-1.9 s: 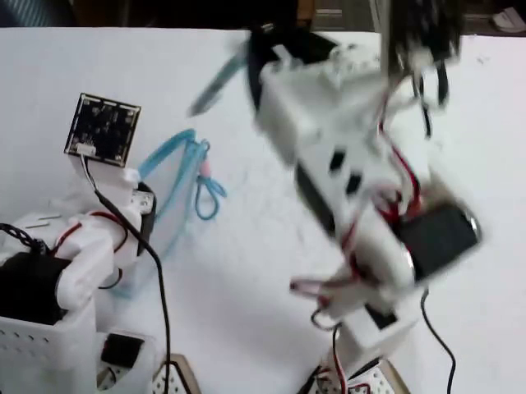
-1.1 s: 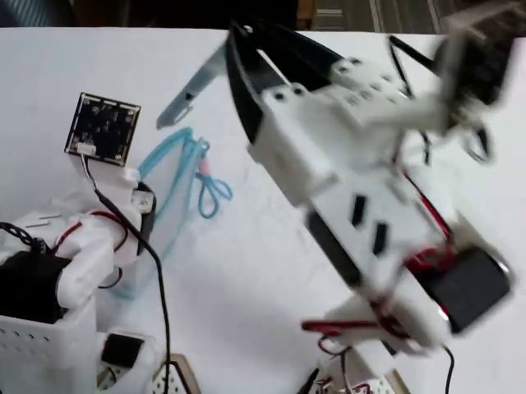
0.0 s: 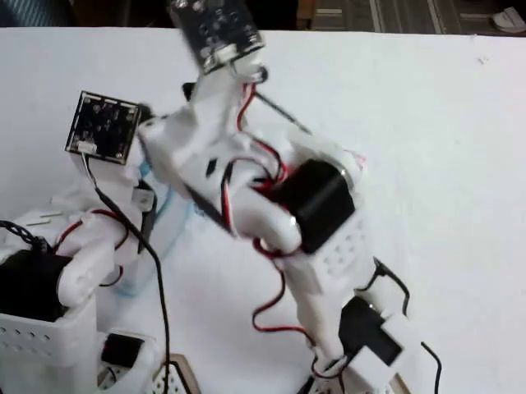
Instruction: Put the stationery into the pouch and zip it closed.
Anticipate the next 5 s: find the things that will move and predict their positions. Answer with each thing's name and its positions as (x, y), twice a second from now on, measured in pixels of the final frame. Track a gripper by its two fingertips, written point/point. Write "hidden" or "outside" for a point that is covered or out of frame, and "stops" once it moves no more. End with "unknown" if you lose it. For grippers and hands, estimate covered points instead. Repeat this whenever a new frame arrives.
blue-trimmed mesh pouch: (161, 211) (161, 209) (161, 209) (161, 209) (161, 207) (162, 205) (162, 203) (163, 202) stops
green and black highlighter: hidden (333, 228) (333, 228) hidden (295, 196) (205, 107) hidden hidden hidden hidden hidden
white and lilac pen: hidden hidden hidden hidden hidden hidden hidden hidden (330, 179) (330, 179) (311, 160)
right gripper: (141, 107)/(187, 85) (256, 65)/(300, 74) (284, 188)/(322, 176) (299, 211)/(325, 200) (273, 169)/(289, 163) (196, 77)/(219, 74) (183, 70)/(222, 58) (187, 85)/(242, 61) (317, 108)/(368, 103) (323, 173)/(348, 166) (303, 156)/(318, 151)

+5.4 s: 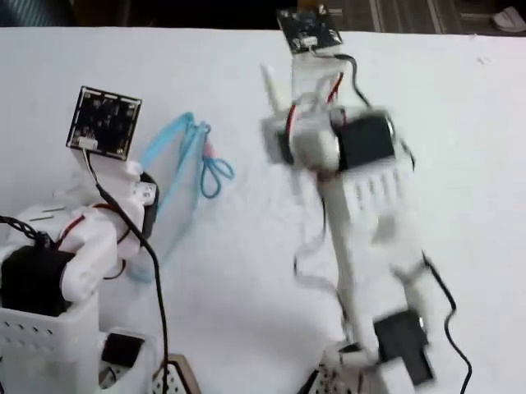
white and lilac pen: (284, 135) (189, 62) (180, 80) hidden hidden hidden hidden hidden hidden hidden hidden
pink eraser: hidden hidden (346, 158) (346, 158) (346, 158) hidden hidden hidden (343, 168) (285, 136) (228, 104)
left gripper: (136, 170)/(143, 172) (136, 170)/(143, 172) (137, 172)/(144, 174) (138, 171)/(145, 172) (139, 169)/(145, 171) (141, 168)/(147, 170) (141, 165)/(148, 167) (141, 165)/(148, 167) (141, 165)/(148, 167) (142, 162)/(148, 164) (142, 159)/(149, 161)
right gripper: (279, 130)/(292, 125) (178, 43)/(200, 44) (168, 76)/(187, 78) (173, 81)/(204, 81) (178, 85)/(220, 84) (326, 146)/(362, 140) (330, 163)/(360, 152) (331, 163)/(355, 154) (331, 163)/(350, 157) (272, 129)/(293, 123) (212, 95)/(235, 89)

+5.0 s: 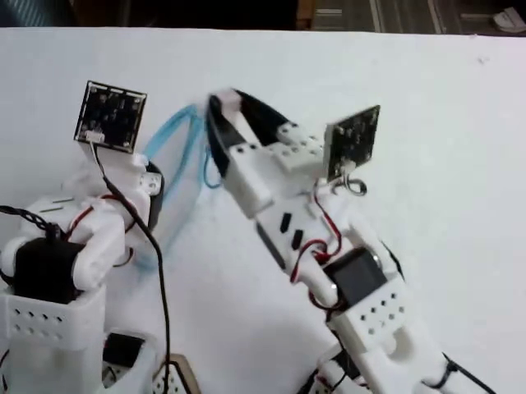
blue-trimmed mesh pouch: (167, 189) (167, 189) (167, 189) (167, 189) (167, 189) (167, 189) (167, 188) (169, 182) (176, 164) (176, 174) (177, 183)
pink eraser: (228, 104) (178, 93) (176, 125) hidden hidden hidden hidden hidden hidden hidden hidden
left gripper: (142, 159)/(149, 161) (142, 159)/(149, 161) (144, 160)/(150, 162) (143, 159)/(149, 161) (142, 159)/(149, 161) (142, 159)/(149, 161) (142, 159)/(149, 161) (141, 155)/(149, 157) (135, 140)/(151, 143) (122, 141)/(155, 148) (108, 141)/(159, 153)
right gripper: (212, 95)/(235, 89) (162, 85)/(189, 85) (160, 118)/(185, 115) (222, 108)/(271, 106) (224, 152)/(272, 141) (214, 166)/(242, 151) (227, 127)/(240, 119) (260, 66)/(270, 62) (273, 39)/(283, 35) (254, 34)/(265, 30) (234, 30)/(247, 25)

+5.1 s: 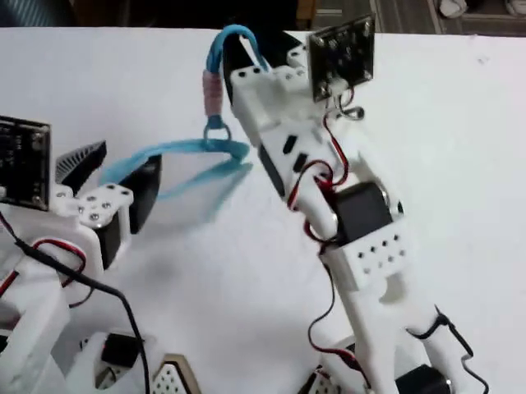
blue-trimmed mesh pouch: (177, 185) (219, 166) (261, 148) (274, 149) (287, 151) (286, 149) (271, 144) (234, 136) (214, 154) (208, 168) (205, 167)
green and black highlighter: hidden hidden hidden hidden hidden hidden hidden hidden (230, 194) hidden (222, 187)
white and lilac pen: hidden hidden (259, 156) hidden hidden hidden hidden (220, 166) (228, 183) hidden hidden
left gripper: (105, 141)/(160, 154) (103, 147)/(169, 158) (100, 154)/(178, 162) (169, 183)/(217, 190) (239, 213)/(256, 219) (268, 219)/(274, 225) (268, 210)/(277, 216) (258, 198)/(276, 208) (183, 159)/(204, 163) (165, 169)/(189, 172) (132, 182)/(170, 184)
right gripper: (230, 29)/(243, 24) (260, 16)/(272, 12) (289, 4)/(301, 0) (296, 20)/(308, 16) (304, 36)/(315, 32) (297, 37)/(309, 33) (278, 25)/(291, 21) (250, 4)/(263, 4) (240, 0)/(253, 0) (219, 52)/(233, 46) (222, 62)/(237, 55)

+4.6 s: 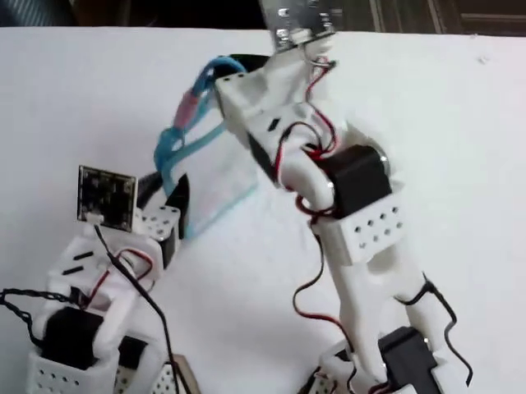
blue-trimmed mesh pouch: (207, 171) (205, 167) (206, 166) (211, 163) (218, 157) (222, 164) (223, 160) (206, 147) (182, 143) stops
green and black highlighter: hidden (222, 187) (222, 187) (227, 184) (236, 178) (239, 179) (240, 173) (239, 166) hidden (201, 156) (201, 156)
white and lilac pen: hidden hidden hidden (223, 173) (231, 168) hidden hidden hidden (203, 164) (196, 158) (196, 158)
pink eraser: (209, 204) (207, 205) (207, 205) (213, 205) (225, 208) (227, 209) (223, 205) (209, 192) (190, 178) (182, 168) (182, 168)
left gripper: (162, 171)/(186, 173) (136, 179)/(176, 181) (152, 164)/(195, 166) (165, 148)/(181, 146) (180, 166)/(190, 164) (183, 185)/(193, 184) (179, 191)/(186, 191) (151, 174)/(156, 174) (113, 173)/(120, 172) (121, 209)/(129, 210) (130, 230)/(138, 231)
right gripper: (215, 62)/(229, 55) (222, 63)/(237, 55) (223, 62)/(238, 54) (230, 55)/(244, 47) (251, 35)/(266, 28) (276, 13)/(290, 9) (303, 0)/(317, 0) (268, 53)/(302, 25) (227, 181)/(287, 109) (305, 264)/(371, 195) (354, 273)/(411, 237)

